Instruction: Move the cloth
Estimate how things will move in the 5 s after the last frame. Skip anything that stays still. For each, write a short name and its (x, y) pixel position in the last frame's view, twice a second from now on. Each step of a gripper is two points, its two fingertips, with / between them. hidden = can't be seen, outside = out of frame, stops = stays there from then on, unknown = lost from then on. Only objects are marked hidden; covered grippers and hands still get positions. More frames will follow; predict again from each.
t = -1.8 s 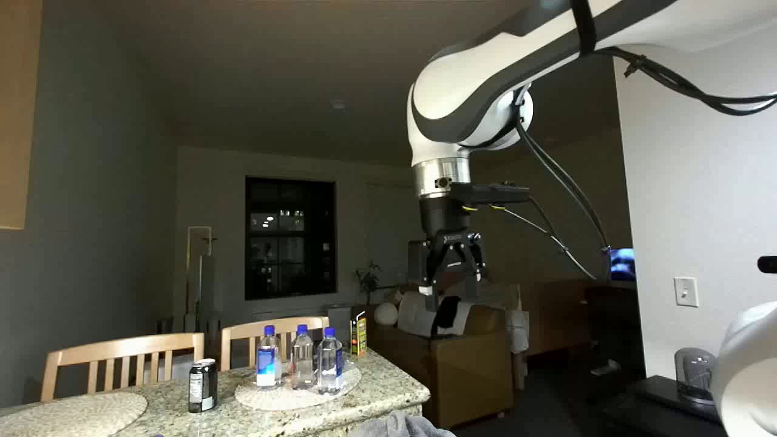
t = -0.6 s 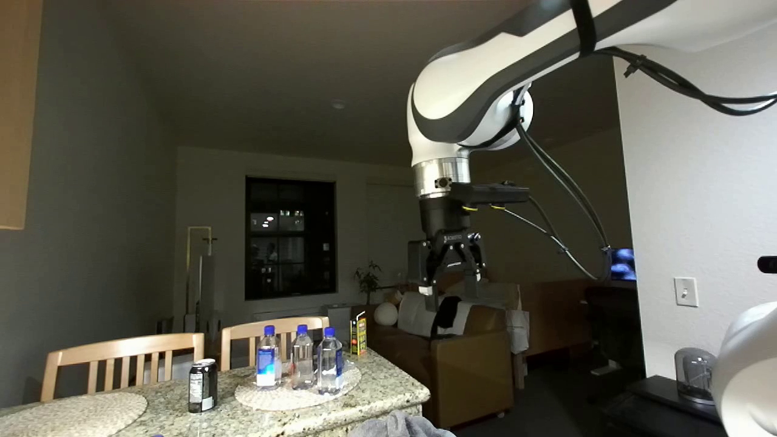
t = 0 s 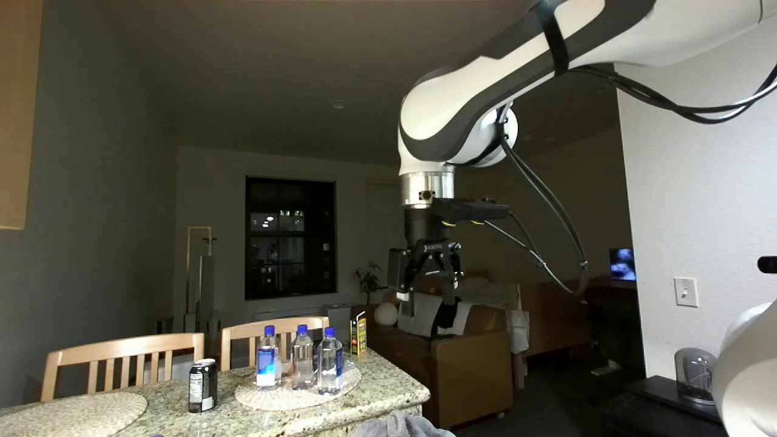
gripper: (449, 304)/(412, 315) (417, 311)/(380, 319) (409, 322)/(374, 329) (413, 332)/(379, 339) (423, 352)/(389, 360) (424, 358)/(390, 366) (438, 403)/(403, 418) outside outside outside outside

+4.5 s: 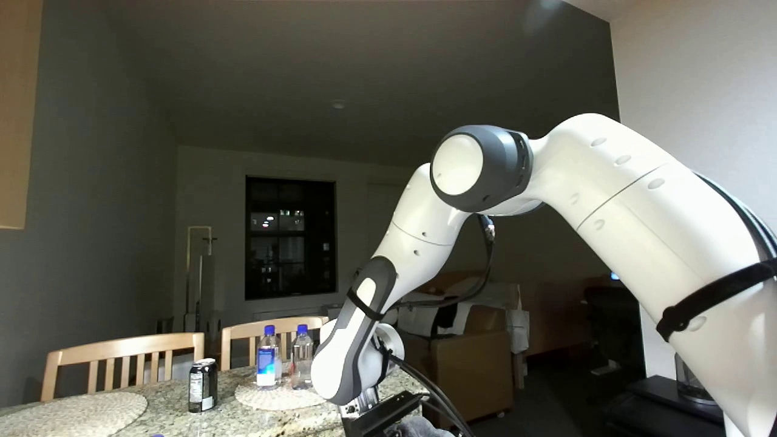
gripper: outside outside outside (355, 403)/(352, 404) (373, 411)/(364, 416) outside outside outside outside outside outside

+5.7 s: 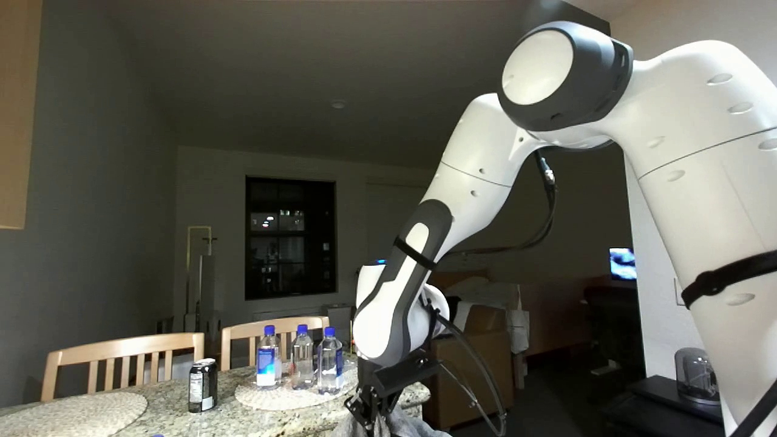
gray cloth: (387, 429) (369, 413) (344, 383) (318, 352) (293, 320) (271, 331) (276, 359) (226, 397) (171, 413) (184, 424) hidden
gripper: (376, 436)/outside (357, 384)/(354, 385) (336, 329)/(333, 330) (319, 285)/(316, 286) (292, 242)/(289, 243) (278, 229)/(273, 229) (279, 252)/(275, 253) (244, 328)/(239, 330) (185, 378)/(178, 380) (202, 403)/(195, 404) outside

